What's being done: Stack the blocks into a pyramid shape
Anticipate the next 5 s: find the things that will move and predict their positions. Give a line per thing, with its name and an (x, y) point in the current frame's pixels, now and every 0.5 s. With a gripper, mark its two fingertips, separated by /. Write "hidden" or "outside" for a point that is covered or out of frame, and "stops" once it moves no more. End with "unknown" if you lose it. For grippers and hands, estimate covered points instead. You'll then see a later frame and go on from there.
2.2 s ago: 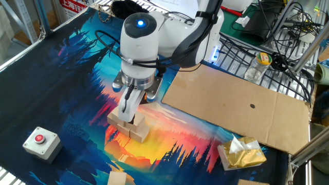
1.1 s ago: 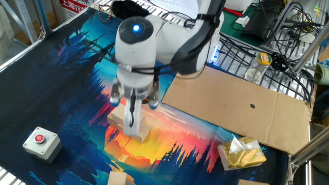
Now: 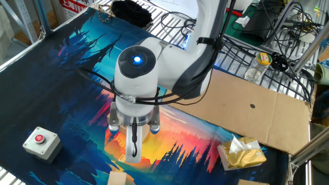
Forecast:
gripper: (134, 130)/(133, 155) (134, 131)/(134, 156) (134, 131)/(134, 156) (135, 133)/(133, 159) (129, 149)/(126, 176) (124, 164)/outside (121, 168)/outside (120, 169)/outside stops

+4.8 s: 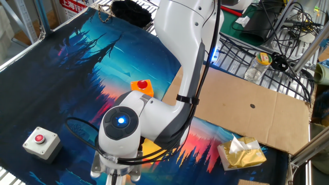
wooden cube block: (119, 182) (119, 182) (119, 182) (119, 182) (120, 182) (120, 181) (121, 177) (124, 165) (128, 149) (130, 141) (130, 136)
gripper: (119, 170)/outside (118, 170)/outside (118, 170)/outside (118, 170)/outside (117, 176)/outside (119, 174)/outside (119, 168)/(121, 182) (120, 161)/(125, 174) (124, 143)/(132, 154) (126, 129)/(136, 139) (125, 128)/(135, 138)

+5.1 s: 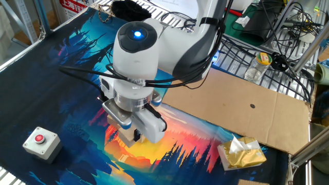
wooden cube block: (130, 136) (130, 135) (127, 126) (125, 117) (127, 114) (128, 112) stops
gripper: (125, 128)/(135, 138) (126, 127)/(135, 137) (124, 115)/(134, 124) (121, 111)/(131, 119) (123, 108)/(134, 114) (124, 107)/(135, 113) stops

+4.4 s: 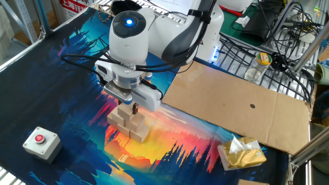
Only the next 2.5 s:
gripper: (123, 105)/(133, 112) (123, 105)/(133, 112) (118, 102)/(139, 115) (120, 99)/(140, 112) stops

